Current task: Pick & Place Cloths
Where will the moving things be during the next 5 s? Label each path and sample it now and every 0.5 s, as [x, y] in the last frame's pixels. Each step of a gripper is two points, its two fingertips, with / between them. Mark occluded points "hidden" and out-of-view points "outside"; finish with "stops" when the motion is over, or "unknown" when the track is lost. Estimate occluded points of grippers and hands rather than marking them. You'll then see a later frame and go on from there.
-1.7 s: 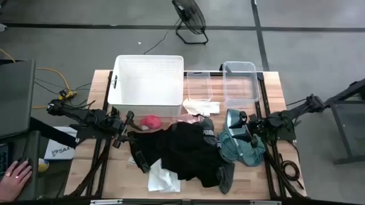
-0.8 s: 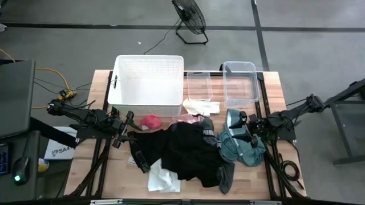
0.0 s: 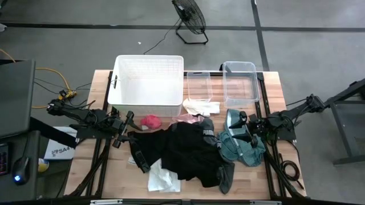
robot's left gripper: [142, 133]/[139, 141] [142, 132]/[138, 140] [144, 131]/[141, 138] [148, 134]/[148, 142] [135, 140]/[137, 146] [132, 140]/[135, 150] [132, 140]/[136, 151] [137, 142]/[140, 153] [137, 147]/[137, 150] [130, 152]/[131, 152] [137, 144]/[137, 145]

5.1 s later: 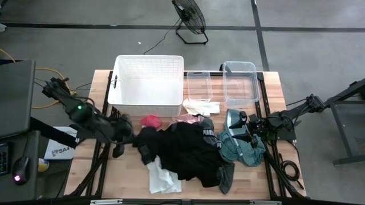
black underwear: [148, 145] [174, 128] [192, 116] [199, 110] [203, 106] [203, 105] [204, 103] [211, 96] [224, 84] [240, 76] [240, 81]
robot's left gripper: [141, 139]/[141, 139] [162, 117]/[162, 118] [183, 114]/[183, 115] [189, 104]/[189, 105] [196, 102]/[196, 103] [196, 99]/[196, 99] [196, 100]/[196, 100] [196, 99]/[196, 100] [189, 80]/[193, 97] [165, 73]/[169, 84] [160, 81]/[163, 91]
robot's right gripper: [232, 136]/[229, 128] [230, 130]/[228, 122] [230, 128]/[229, 119] [237, 118]/[234, 110] [224, 113]/[226, 102] [201, 113]/[206, 101] [191, 101]/[201, 87] [201, 96]/[201, 96] [221, 81]/[221, 81] [241, 65]/[241, 65] [240, 75]/[241, 75]

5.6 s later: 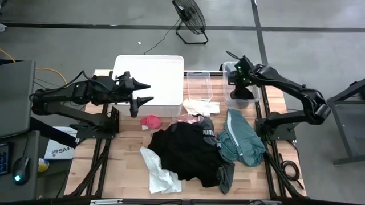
teal boxer shorts: [241, 141] [241, 141] [241, 141] [241, 141] [241, 141] [241, 141] [239, 138] [228, 125] [217, 111] [214, 91] [216, 79]
robot's left gripper: [151, 87]/[153, 97] [149, 88]/[151, 99] [148, 89]/[151, 99] [149, 91]/[151, 102] [149, 92]/[151, 103] [149, 93]/[150, 104] [148, 93]/[150, 104] [148, 93]/[150, 104] [149, 93]/[150, 103] [151, 90]/[153, 100] [151, 88]/[153, 98]
robot's right gripper: [236, 81]/[241, 81] [233, 82]/[240, 83] [233, 103]/[237, 104] [237, 124]/[242, 124] [235, 137]/[248, 134] [231, 141]/[244, 140] [231, 142]/[240, 142] [231, 135]/[232, 135] [221, 117]/[221, 117] [224, 96]/[224, 95] [223, 85]/[223, 84]

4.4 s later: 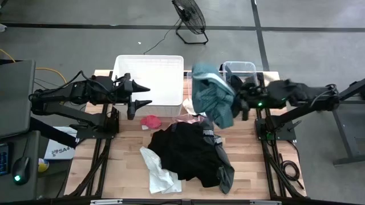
teal boxer shorts: [212, 94] [220, 80] [203, 74] [190, 70] [184, 73] [181, 81] [179, 81] [177, 79] [171, 73] [145, 69] [138, 76]
robot's left gripper: [150, 90]/[152, 101] [151, 89]/[153, 99] [152, 82]/[154, 93] [168, 73]/[173, 91] [184, 76]/[189, 94] [186, 79]/[190, 93] [184, 86]/[185, 89] [176, 79]/[177, 82] [155, 64]/[157, 66] [133, 57]/[136, 59] [139, 67]/[141, 68]
robot's right gripper: [221, 100]/[221, 99] [226, 87]/[226, 86] [207, 82]/[207, 80] [196, 74]/[197, 73] [183, 82]/[183, 81] [181, 87]/[181, 86] [181, 88]/[181, 85] [189, 90]/[188, 79] [202, 77]/[204, 67] [197, 74]/[201, 65] [197, 75]/[201, 66]

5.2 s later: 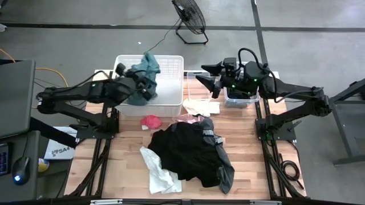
teal boxer shorts: [143, 80] [147, 83] [150, 87] [153, 91] [156, 91] stops
gray Puma boxer briefs: [218, 156] [218, 156] [218, 156] [218, 156] [218, 156] [218, 156] [219, 156] [222, 156] [223, 156] [223, 149] [223, 139]
robot's left gripper: [147, 70]/[149, 71] [152, 68]/[154, 69] [151, 75]/[153, 76] [149, 74]/[157, 79] [143, 73]/[151, 78] [145, 81]/[151, 90] [146, 87]/[150, 98] [143, 89]/[148, 100] stops
robot's right gripper: [197, 76]/[201, 67] [196, 78]/[201, 70] [197, 82]/[202, 73] [198, 85]/[203, 76] [200, 95]/[206, 87] [210, 119]/[219, 115] [205, 137]/[216, 136] [207, 135]/[219, 137] [208, 139]/[216, 140] [216, 136]/[216, 136] [220, 128]/[220, 128]

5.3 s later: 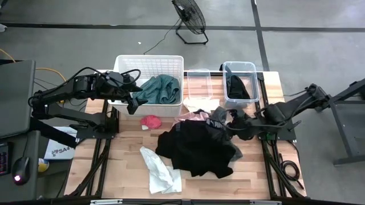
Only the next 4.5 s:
gray Puma boxer briefs: [222, 133] [213, 127] [211, 115] [219, 96] [237, 76] [232, 77] [233, 80] [238, 84] stops
robot's left gripper: [142, 90]/[147, 100] [143, 90]/[147, 100] [147, 92]/[151, 103] [153, 94]/[153, 104] [153, 94]/[153, 104] [153, 93]/[154, 103] [154, 91]/[156, 100] [159, 93]/[163, 101] [160, 93]/[163, 102] [155, 92]/[158, 101]
robot's right gripper: [221, 129]/[221, 129] [215, 131]/[215, 131] [227, 127]/[227, 127] [221, 84]/[221, 84] [241, 60]/[242, 60] [231, 65]/[231, 65] [239, 65]/[239, 65] [248, 78]/[248, 78] [243, 81]/[243, 81] [239, 81]/[246, 78]

